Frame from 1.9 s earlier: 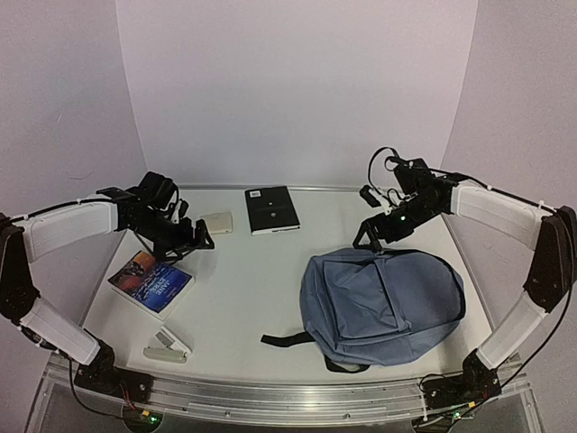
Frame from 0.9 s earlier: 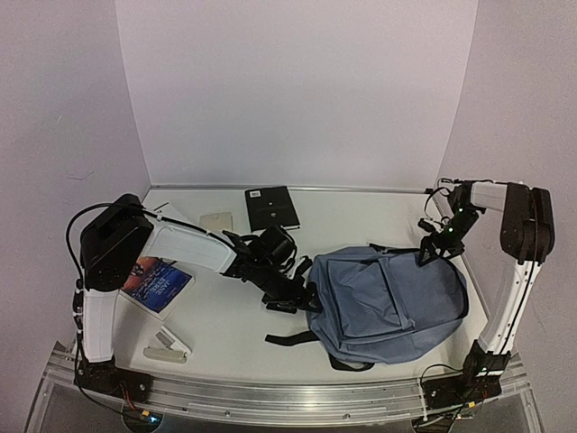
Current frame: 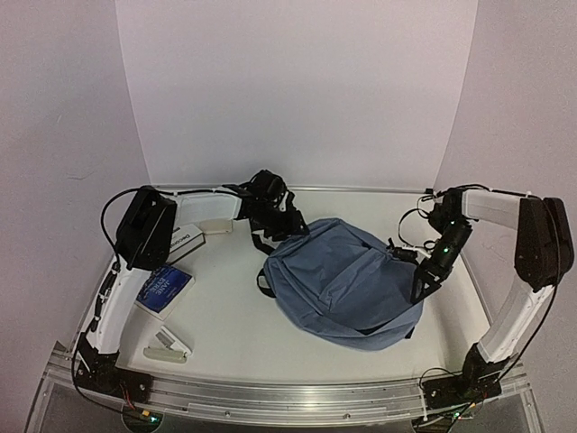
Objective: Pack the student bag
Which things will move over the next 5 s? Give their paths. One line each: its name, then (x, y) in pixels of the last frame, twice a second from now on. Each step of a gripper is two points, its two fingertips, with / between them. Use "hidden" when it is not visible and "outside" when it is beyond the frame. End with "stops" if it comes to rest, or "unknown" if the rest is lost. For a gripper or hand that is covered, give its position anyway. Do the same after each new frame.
blue backpack: (343, 284) (345, 285) (349, 287) (356, 291) (349, 293) (350, 293) (349, 286) (342, 271) (341, 270) (341, 270) (334, 272)
robot's left gripper: (296, 239)/(309, 234) (259, 246)/(287, 238) (264, 297)/(290, 293) (299, 260)/(321, 255) (292, 245)/(319, 238) (270, 288)/(299, 285) (290, 302)/(299, 301) (283, 245)/(296, 242) (286, 232)/(311, 235) (333, 272)/(352, 283) (360, 280)/(373, 290)
robot's right gripper: (413, 301)/(422, 292) (412, 244)/(424, 244) (401, 275)/(414, 277) (411, 318)/(419, 311) (379, 302)/(383, 293) (399, 243)/(414, 244) (397, 276)/(411, 278) (385, 310)/(395, 305) (400, 245)/(411, 245) (407, 258)/(424, 259) (408, 275)/(411, 275)

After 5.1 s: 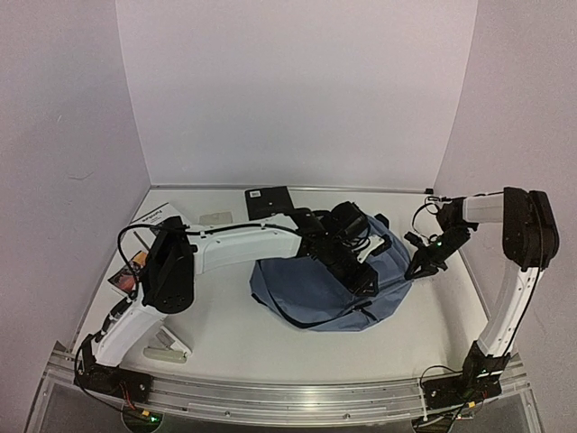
blue backpack: (332, 272) (329, 272) (329, 272) (326, 272) (326, 272) (326, 272) (324, 274) (329, 273) (338, 266) stops
robot's left gripper: (363, 285)/(376, 296) (358, 299)/(369, 309) (358, 301)/(365, 309) (357, 305)/(357, 305) (350, 300)/(357, 306) (343, 308)/(350, 314) (343, 311)/(343, 312) (335, 312)/(336, 313) (320, 318)/(321, 318) (327, 306)/(328, 306) (321, 291)/(322, 291)
robot's right gripper: (407, 277)/(408, 278) (403, 278)/(404, 278) (402, 278)/(403, 278) (400, 278)/(401, 279) (400, 279)/(401, 279) (400, 279)/(400, 279) (399, 280)/(399, 280) (400, 280)/(400, 280) (412, 269)/(413, 269) (409, 245)/(423, 247) (383, 274)/(389, 267)

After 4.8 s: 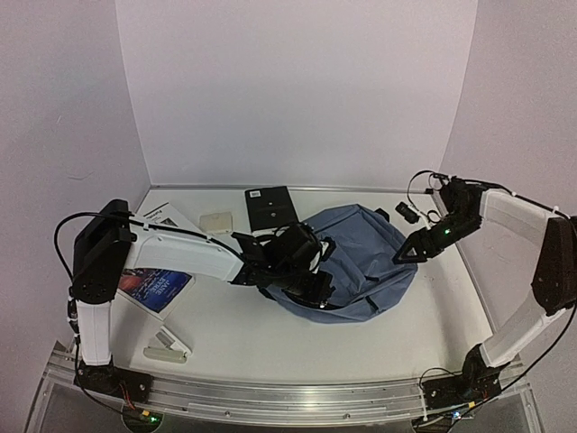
robot's left gripper: (328, 294)/(329, 294) (314, 287)/(315, 287) (308, 286)/(309, 286) (301, 285)/(302, 284) (277, 269)/(278, 268) (279, 269)/(280, 269) (293, 275)/(294, 275) (289, 271)/(290, 271) (275, 269)/(275, 269) (295, 272)/(295, 272) (299, 270)/(299, 270)
robot's right gripper: (394, 260)/(403, 257) (361, 290)/(365, 276) (326, 312)/(329, 290) (323, 301)/(323, 300) (338, 297)/(338, 296) (353, 301)/(357, 278) (313, 295)/(319, 273) (309, 295)/(309, 295) (354, 293)/(354, 292) (335, 286)/(340, 262) (299, 291)/(305, 278)

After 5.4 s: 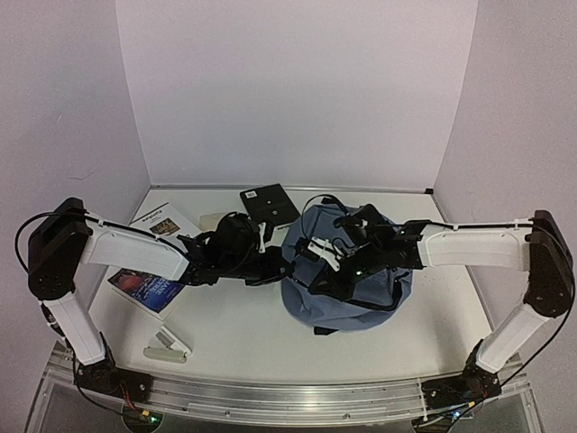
robot's left gripper: (291, 269)/(292, 269) (289, 264)/(290, 264) (296, 254)/(296, 254) (305, 248)/(305, 248) (253, 223)/(273, 215) (278, 288)/(301, 286) (287, 308)/(295, 306) (282, 311)/(295, 307) (274, 309)/(294, 305) (275, 309)/(293, 306) (274, 297)/(275, 297)
robot's right gripper: (310, 291)/(310, 290) (326, 308)/(326, 308) (332, 318)/(332, 318) (324, 317)/(324, 317) (297, 275)/(307, 261) (331, 309)/(337, 293) (330, 333)/(335, 315) (329, 332)/(332, 323) (328, 289)/(328, 289) (346, 243)/(347, 243) (372, 227)/(372, 227)

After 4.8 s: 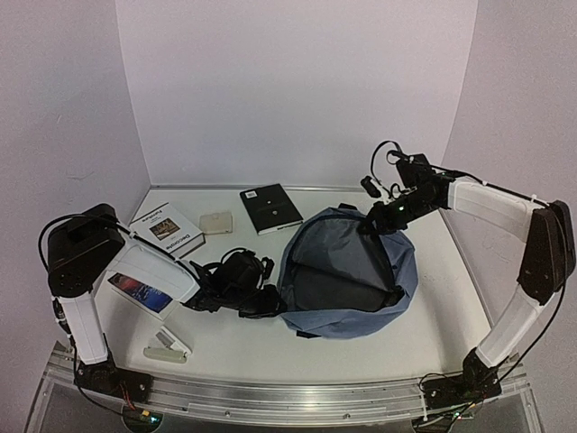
white Decorate Furniture book: (167, 234) (167, 234) (167, 234) (167, 234) (167, 234) (167, 234) (167, 234) (167, 234) (167, 234) (164, 227) (178, 217)
robot's left gripper: (280, 309)/(286, 308) (263, 283)/(264, 283) (263, 279)/(266, 279) (274, 268)/(278, 269) (255, 259)/(277, 261) (190, 228)/(224, 224) (139, 254)/(166, 239) (145, 253)/(157, 239) (152, 250)/(156, 244) (152, 240)/(153, 239) (158, 226)/(158, 225)
robot's right gripper: (360, 231)/(360, 231) (369, 239)/(369, 239) (383, 221)/(383, 221) (387, 262)/(391, 262) (387, 237)/(405, 236) (385, 214)/(407, 213) (380, 212)/(399, 214) (380, 216)/(398, 219) (379, 215)/(398, 220) (379, 215)/(397, 220) (375, 215)/(392, 220)

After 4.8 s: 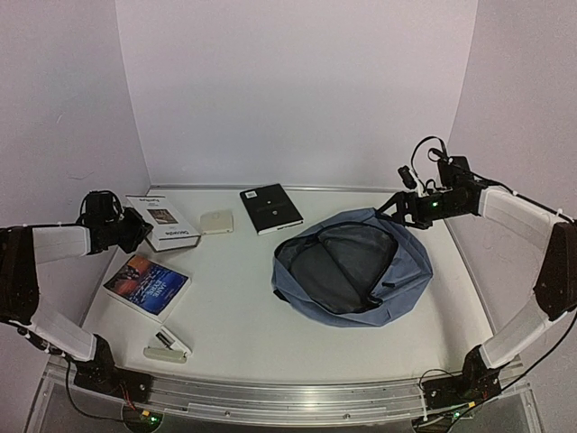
white Decorate Furniture book: (162, 223) (209, 207) (275, 196) (304, 198) (310, 189) (320, 160) (320, 156) (319, 162) (318, 168) (303, 178) (265, 192)
robot's left gripper: (151, 226)/(151, 226) (188, 214)/(188, 214) (243, 204)/(243, 203) (268, 205)/(268, 205) (265, 201)/(268, 188) (262, 204)/(267, 183) (288, 198)/(291, 179) (295, 188)/(294, 176) (298, 190)/(296, 178) (294, 195)/(293, 186) (248, 201)/(250, 191)
robot's right gripper: (376, 215)/(394, 220) (369, 218)/(386, 224) (350, 198)/(360, 213) (335, 184)/(336, 199) (335, 174)/(335, 183) (348, 138)/(348, 150) (344, 147)/(343, 159) (341, 154)/(340, 167) (341, 162)/(340, 174) (338, 167)/(341, 185) (332, 209)/(349, 209)

